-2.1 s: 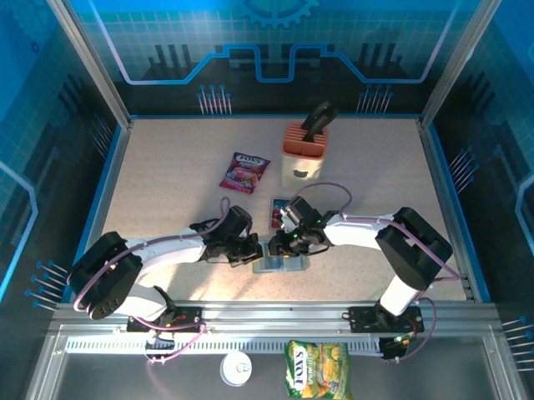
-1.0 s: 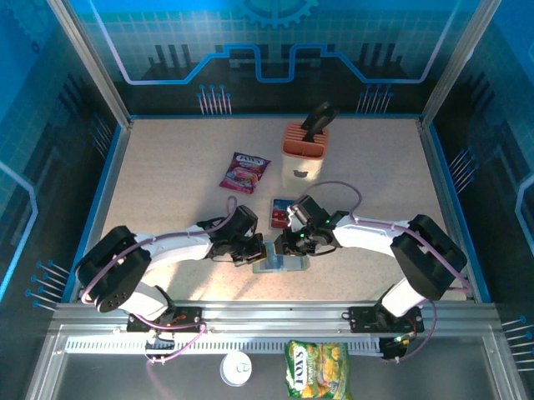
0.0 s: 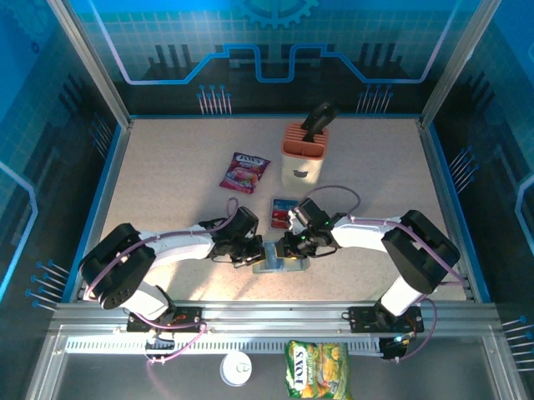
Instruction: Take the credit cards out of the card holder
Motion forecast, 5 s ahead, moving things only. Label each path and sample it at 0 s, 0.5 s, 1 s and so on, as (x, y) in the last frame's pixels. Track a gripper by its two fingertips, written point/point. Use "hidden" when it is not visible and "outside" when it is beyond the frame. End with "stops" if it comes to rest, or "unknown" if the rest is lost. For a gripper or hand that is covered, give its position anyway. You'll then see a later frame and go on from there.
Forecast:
blue credit card: (272, 255) (273, 255) (278, 253) (288, 243) (289, 214) (288, 201) (292, 199) (289, 192) (288, 191) (290, 206) (290, 208)
robot's right gripper: (278, 255)/(283, 256) (278, 256)/(280, 256) (284, 254)/(285, 254) (293, 246)/(293, 246) (295, 212)/(295, 212) (295, 197)/(295, 197) (297, 197)/(297, 197) (293, 190)/(293, 190) (291, 190)/(291, 190) (294, 206)/(294, 206) (293, 205)/(294, 200)

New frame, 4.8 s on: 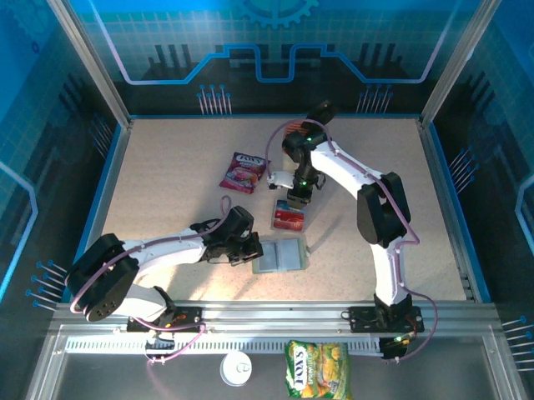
robot's right gripper: (293, 208)/(294, 204) (290, 211)/(291, 206) (279, 240)/(281, 238) (279, 248)/(279, 248) (269, 258)/(274, 257) (267, 260)/(272, 259) (272, 260)/(277, 260) stops

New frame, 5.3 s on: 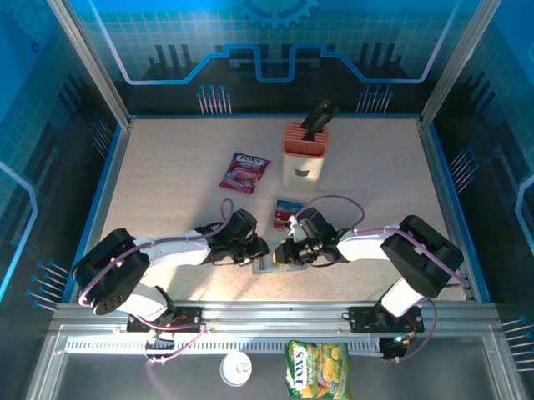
robot's left gripper: (262, 255)/(266, 253) (260, 256)/(267, 253) (263, 255)/(269, 252) (261, 256)/(268, 252) (260, 256)/(267, 253) (263, 256)/(269, 253) (267, 251)/(273, 248) (277, 246)/(283, 244) (287, 248)/(292, 246) (290, 246)/(297, 244) (272, 247)/(279, 245)
robot's right gripper: (275, 259)/(278, 260) (276, 259)/(279, 260) (276, 260)/(279, 261) (276, 260)/(278, 261) (277, 260)/(278, 261) (276, 260)/(278, 261) (279, 260)/(282, 261) (303, 241)/(306, 241) (309, 246)/(313, 246) (309, 245)/(313, 246) (297, 252)/(301, 252)

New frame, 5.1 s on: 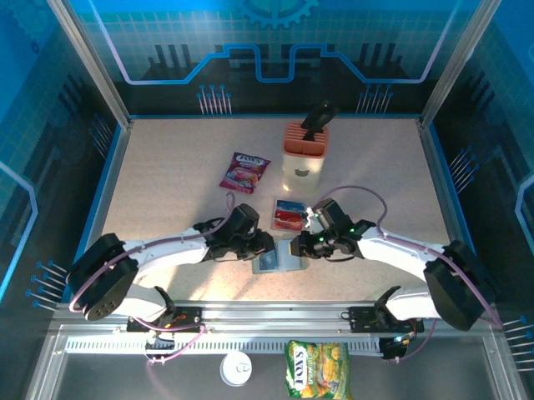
robot's left gripper: (266, 250)/(272, 247) (257, 256)/(258, 255) (258, 258)/(258, 258) (257, 259)/(257, 259) (256, 259)/(256, 259) (256, 259)/(256, 259) (256, 259)/(256, 259) (255, 258)/(255, 258) (260, 257)/(260, 257) stops
robot's right gripper: (291, 251)/(295, 252) (280, 254)/(284, 255) (276, 254)/(280, 254) (273, 255)/(278, 255) (271, 256)/(276, 256) (270, 256)/(275, 256) (273, 255)/(278, 255) (274, 255)/(279, 255) (273, 254)/(279, 254) (271, 255)/(276, 255) (269, 257)/(273, 258)

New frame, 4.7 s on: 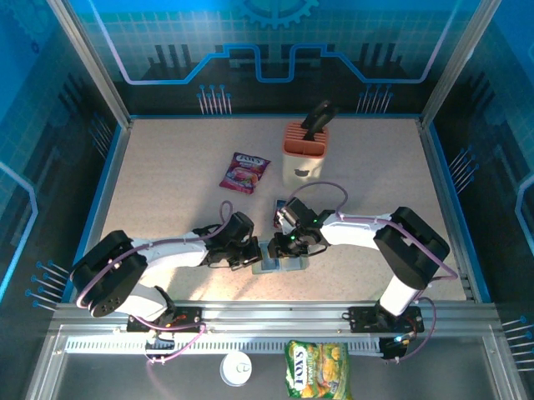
blue patterned credit card: (270, 256) (270, 256) (270, 256) (270, 256) (270, 256) (270, 256) (270, 256) (270, 256) (279, 254) (286, 247) (289, 233)
robot's right gripper: (271, 256)/(277, 256) (270, 258)/(274, 258) (272, 257)/(277, 257) (274, 255)/(278, 255) (277, 257)/(282, 257) (275, 258)/(280, 258) (275, 257)/(278, 257) (276, 257)/(278, 258) (283, 255)/(284, 255) (291, 249)/(291, 249) (300, 234)/(300, 234)

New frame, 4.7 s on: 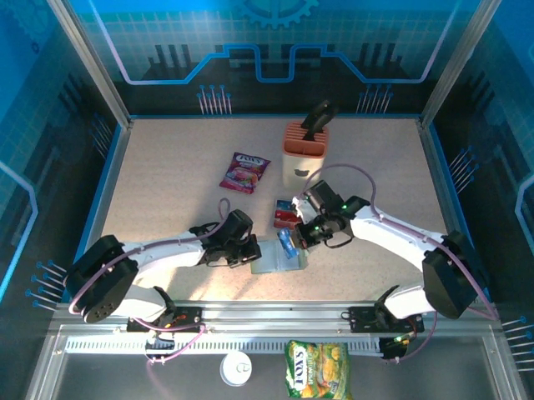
blue patterned credit card: (289, 243) (290, 225) (291, 207) (292, 200) (293, 201) (292, 203) (290, 206) hidden (290, 206) (290, 206) hidden
robot's right gripper: (294, 243)/(294, 243) (303, 229)/(303, 229) (298, 204)/(298, 204) (297, 198)/(297, 198) (298, 197)/(298, 197) (297, 199)/(298, 196) (291, 203)/(295, 199) (273, 240)/(277, 239) (259, 256)/(265, 255) (263, 258)/(269, 258) (269, 253)/(277, 251)

